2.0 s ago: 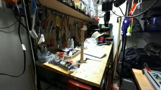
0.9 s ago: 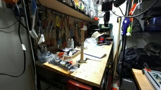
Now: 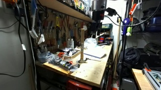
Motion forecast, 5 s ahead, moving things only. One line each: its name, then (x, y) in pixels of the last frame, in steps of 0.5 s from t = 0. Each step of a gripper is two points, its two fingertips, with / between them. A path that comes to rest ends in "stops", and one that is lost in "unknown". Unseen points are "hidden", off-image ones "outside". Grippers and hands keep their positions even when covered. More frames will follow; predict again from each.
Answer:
gripper: (98, 36)/(94, 38) (94, 41)/(86, 43) (95, 44)/(86, 45) (95, 44)/(86, 45) (94, 48)/(84, 49) (91, 50)/(81, 51) (90, 52)/(79, 53) (88, 54)/(77, 55) (86, 55)/(76, 55) (85, 56)/(76, 57) (85, 57)/(76, 59)

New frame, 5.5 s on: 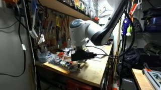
claw hammer with wooden handle: (82, 47) (81, 46) (81, 44) (82, 42) (87, 41) (91, 42) (92, 44) (91, 49) (89, 54) (87, 58) (86, 61)
gripper: (85, 58)/(76, 59) (83, 58)/(77, 59) (82, 56)/(79, 56) (84, 54)/(81, 54) (90, 54)/(87, 54) (96, 52)/(93, 53) (99, 51)/(96, 52) (98, 58)/(95, 58) (97, 62)/(94, 62) (94, 66)/(90, 67) (91, 67)/(87, 68)

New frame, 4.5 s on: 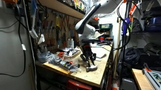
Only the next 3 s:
claw hammer with wooden handle: (87, 58) (86, 61) (85, 64) stops
gripper: (94, 66)/(90, 66) (91, 67)/(87, 68) (90, 64)/(80, 65) (91, 54)/(82, 55) (94, 44)/(87, 47) (98, 38)/(92, 39) (99, 36)/(93, 37)

